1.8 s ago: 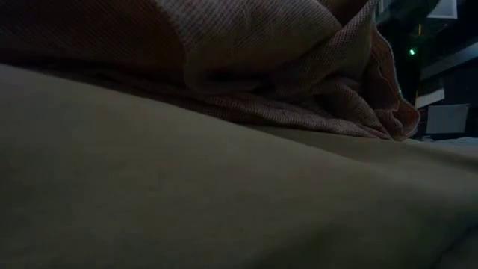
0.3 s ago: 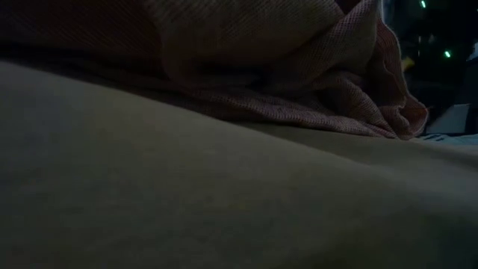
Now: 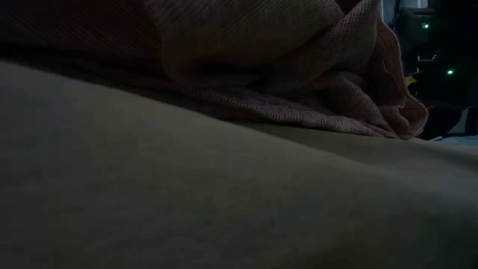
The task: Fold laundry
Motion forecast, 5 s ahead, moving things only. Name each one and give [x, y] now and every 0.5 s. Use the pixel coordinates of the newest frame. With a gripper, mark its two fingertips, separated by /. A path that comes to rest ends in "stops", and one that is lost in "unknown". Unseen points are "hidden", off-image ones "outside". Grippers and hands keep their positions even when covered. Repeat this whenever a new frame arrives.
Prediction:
right gripper: [411, 153]/[426, 149] [411, 153]/[426, 149] [400, 146]/[412, 142] [412, 154]/[426, 151] [424, 162]/[439, 161] [435, 167]/[451, 167] [442, 161]/[459, 161] [450, 153]/[466, 153] stops

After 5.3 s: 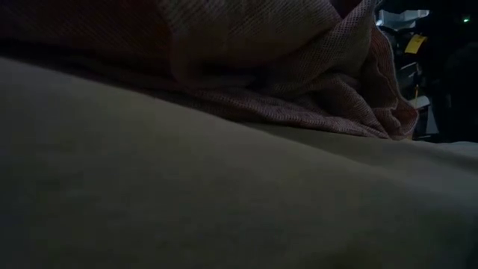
blue jeans: [452, 146] [452, 146] [452, 146] [452, 146] hidden hidden hidden hidden hidden [444, 137] hidden
right gripper: [450, 153]/[466, 153] [450, 153]/[466, 153] [448, 154]/[465, 154] [448, 157]/[465, 157] [450, 171]/[465, 171] [451, 186]/[466, 186] [451, 195]/[466, 195] [448, 188]/[462, 188] [440, 164]/[454, 163] [425, 129]/[438, 126] [405, 89]/[418, 83]

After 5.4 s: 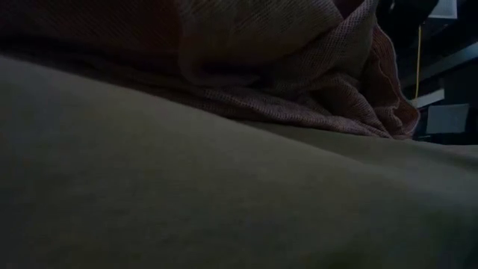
khaki garment: [232, 188] [232, 188] [232, 188] [232, 189] [233, 189] [233, 188] [233, 176] [232, 161] [236, 144] [238, 136] [237, 197]
pink woven cloth: [232, 57] [232, 57] [232, 57] [233, 57] [234, 58] [238, 58] [252, 55] [299, 43] [403, 19] hidden [233, 93]
blue jeans: hidden hidden hidden hidden hidden hidden hidden hidden [467, 9] hidden [259, 24]

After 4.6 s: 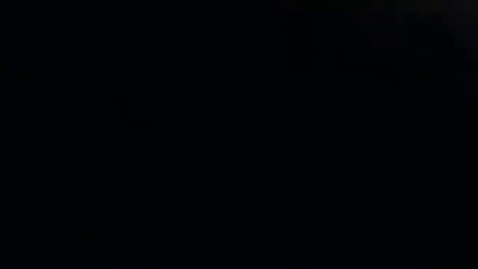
khaki garment: [239, 134] [239, 195] [252, 186] [261, 179] stops
pink woven cloth: hidden [234, 98] [243, 124] [250, 144] [250, 145] [250, 145] [248, 143] stops
blue jeans: hidden [256, 32] [238, 74] [224, 107] [225, 107] [223, 106] [223, 104] [223, 103] stops
left gripper: outside outside outside [112, 120]/[135, 111] [91, 111]/[132, 103] [66, 84]/[117, 81] outside outside outside [205, 42]/[216, 40] [203, 84]/[223, 82]
right gripper: outside outside outside [402, 115]/[416, 122] [395, 109]/[423, 119] [383, 94]/[430, 108] [374, 79]/[416, 75] [368, 61]/[400, 47] [370, 42]/[390, 36] [391, 40]/[400, 33] [396, 45]/[411, 41]

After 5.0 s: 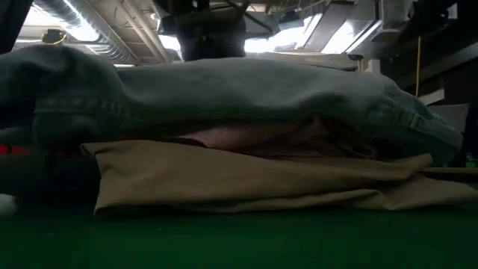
pink woven cloth: [245, 141] [241, 137] [239, 136] [232, 129] [233, 130] [232, 132] [232, 134] [232, 135] stops
blue jeans: [223, 99] [221, 94] [219, 94] [211, 85] [214, 86] [216, 85] [218, 84] [218, 86] [219, 88] stops
left gripper: [203, 84]/[223, 82] [203, 87]/[223, 86] [202, 90]/[220, 88] [187, 84]/[205, 83] [187, 85]/[206, 84] [187, 84]/[207, 83] [188, 84]/[207, 82] [196, 72]/[220, 70] [205, 58]/[236, 56] [215, 43]/[252, 41] [213, 29]/[253, 30]
right gripper: [396, 45]/[411, 41] [384, 32]/[420, 28] [380, 18]/[426, 23] [353, 29]/[406, 34] [314, 60]/[340, 64] [316, 75]/[342, 79] [317, 90]/[343, 94] [325, 91]/[350, 94] [334, 88]/[357, 90] [343, 84]/[364, 87] [357, 59]/[365, 74]

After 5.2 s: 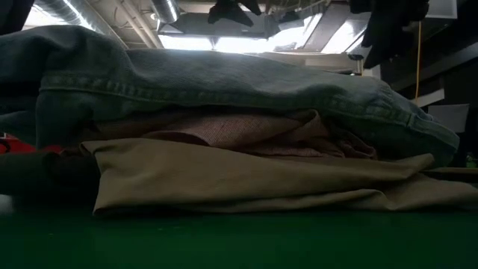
left gripper: [211, 23]/[252, 26] [220, 43]/[248, 41] [230, 63]/[245, 55] [235, 82]/[243, 72] [234, 96]/[242, 88] [232, 108]/[240, 100] [233, 112]/[241, 105] [244, 105]/[250, 97] [264, 83]/[265, 76] [272, 62]/[272, 58] [263, 48]/[268, 42]
right gripper: [362, 46]/[365, 68] [361, 44]/[365, 66] [360, 41]/[364, 65] [359, 40]/[364, 64] [359, 40]/[364, 64] [359, 40]/[364, 64] [359, 40]/[364, 64] [359, 40]/[364, 64] [359, 40]/[364, 64] [362, 32]/[365, 57] [363, 24]/[366, 51]

